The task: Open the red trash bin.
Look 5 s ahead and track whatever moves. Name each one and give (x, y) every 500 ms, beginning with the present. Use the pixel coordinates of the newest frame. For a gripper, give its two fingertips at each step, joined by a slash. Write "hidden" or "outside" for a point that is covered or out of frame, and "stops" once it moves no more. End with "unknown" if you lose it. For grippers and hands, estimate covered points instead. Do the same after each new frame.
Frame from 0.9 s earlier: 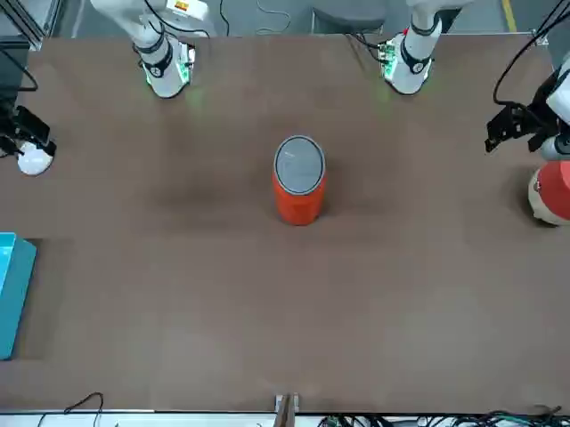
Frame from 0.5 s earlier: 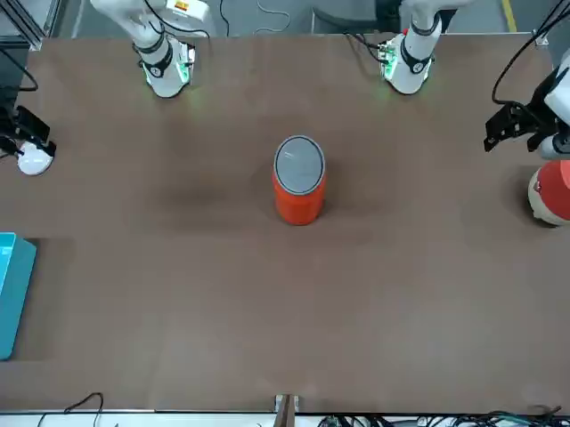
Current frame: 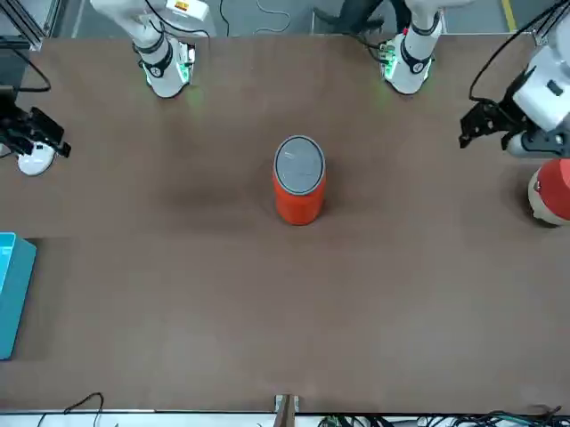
left gripper: (68, 157)/(70, 150) (133, 158)/(136, 152) (167, 145)/(170, 140) (205, 132)/(209, 128) (249, 122)/(253, 119) (282, 121)/(285, 119) (289, 132)/(293, 129) (289, 142)/(292, 139) (288, 151)/(292, 149) (287, 161)/(290, 159) (281, 168)/(284, 165)
right gripper: (462, 148)/(460, 141) (406, 152)/(403, 146) (379, 166)/(374, 160) (355, 183)/(349, 178) (340, 194)/(333, 190) (333, 185)/(327, 182) (331, 181)/(325, 179) stops

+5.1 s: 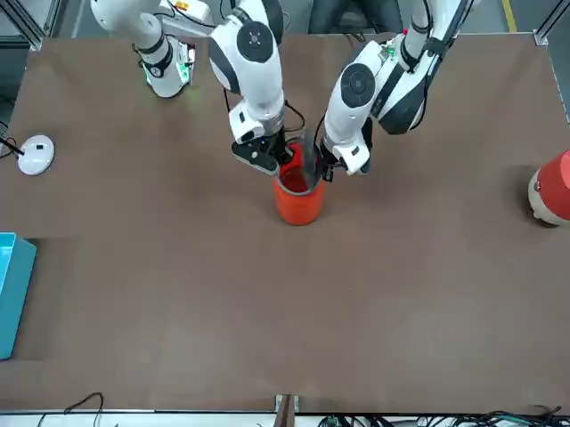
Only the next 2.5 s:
left gripper: (280, 170)/(283, 166) (235, 181)/(239, 176) (167, 188)/(172, 181) (92, 173)/(95, 167) (38, 157)/(42, 150) (39, 159)/(43, 152)
right gripper: (330, 181)/(324, 179) (338, 179)/(331, 176) (368, 179)/(361, 175) (420, 183)/(413, 177) (480, 164)/(475, 157) (489, 143)/(486, 136)

